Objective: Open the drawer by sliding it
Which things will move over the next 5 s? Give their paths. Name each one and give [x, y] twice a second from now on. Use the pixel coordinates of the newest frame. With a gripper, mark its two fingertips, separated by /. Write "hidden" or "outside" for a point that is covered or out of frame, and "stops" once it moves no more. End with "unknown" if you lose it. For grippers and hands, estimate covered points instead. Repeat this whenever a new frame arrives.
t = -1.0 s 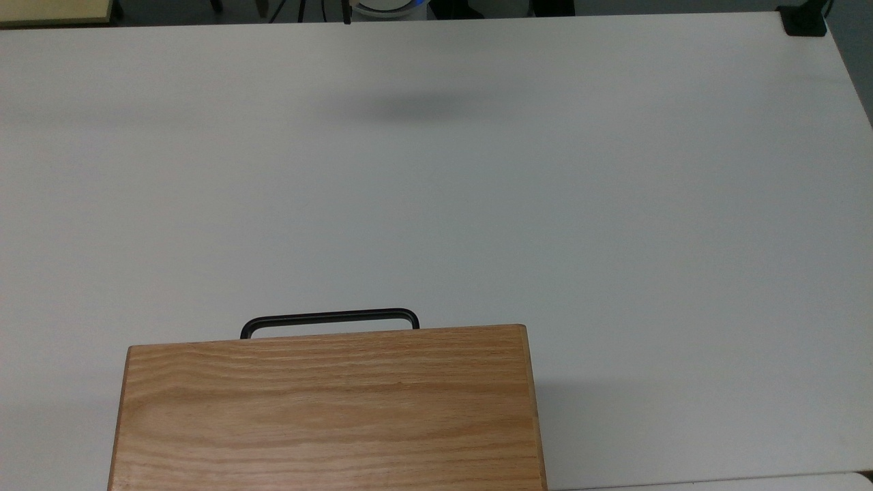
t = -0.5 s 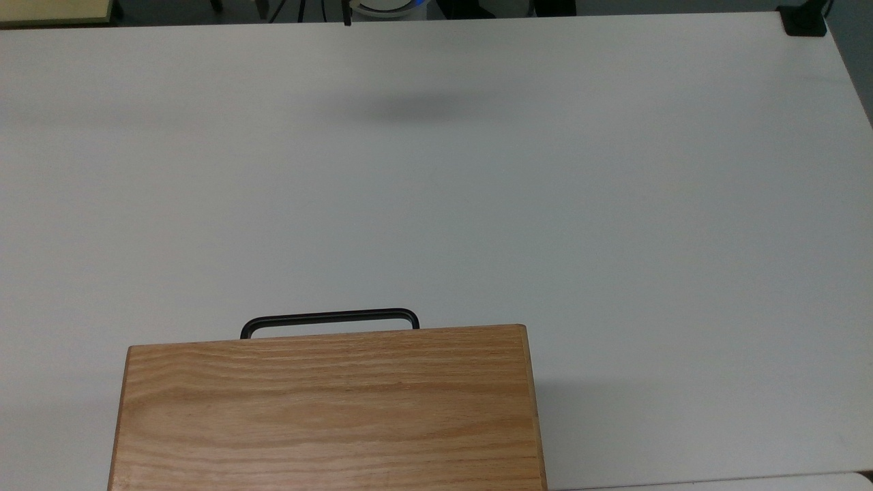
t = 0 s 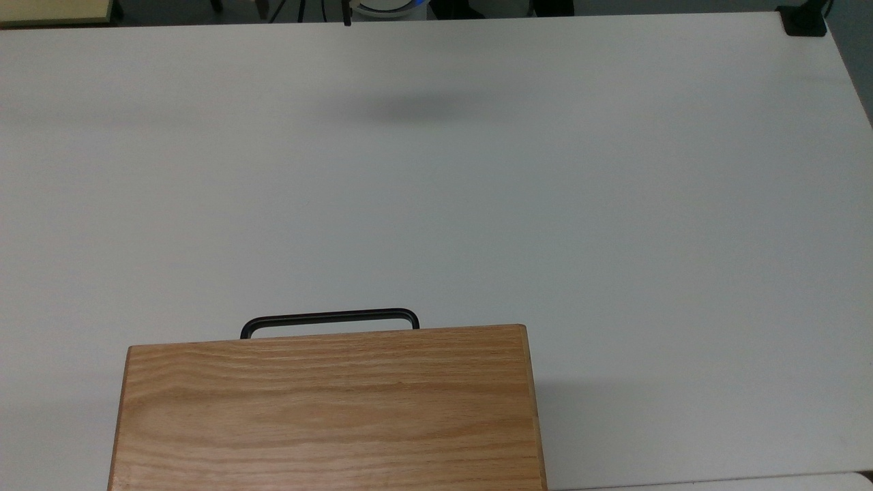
wooden drawer with black handle: [329, 471] [329, 471] [329, 471] [329, 471] [329, 471] [329, 471] [329, 471] [329, 471] [329, 471] [329, 469] [332, 439]
gripper: [270, 16]/[345, 21] [269, 16]/[345, 21] [236, 7]/[311, 18] [251, 10]/[312, 42] [317, 38]/[347, 87] [348, 124]/[347, 172] [366, 221]/[354, 260] [357, 294]/[342, 322] [347, 320]/[339, 334] [334, 324]/[330, 331] [337, 300]/[333, 306]

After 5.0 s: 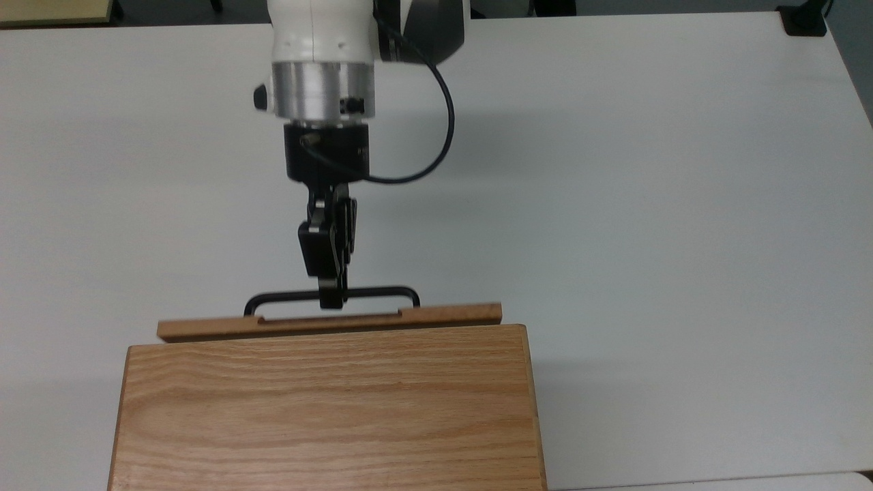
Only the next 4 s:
wooden drawer with black handle: [331, 445] [337, 338] [341, 261] [337, 253] stops
gripper: [337, 303]/[333, 310] [341, 216]/[337, 221] [345, 142]/[341, 147] [347, 126]/[343, 134] [334, 10]/[331, 42] outside/[359, 14] [306, 5]/[370, 29] [322, 15]/[389, 34] [322, 18]/[396, 28]

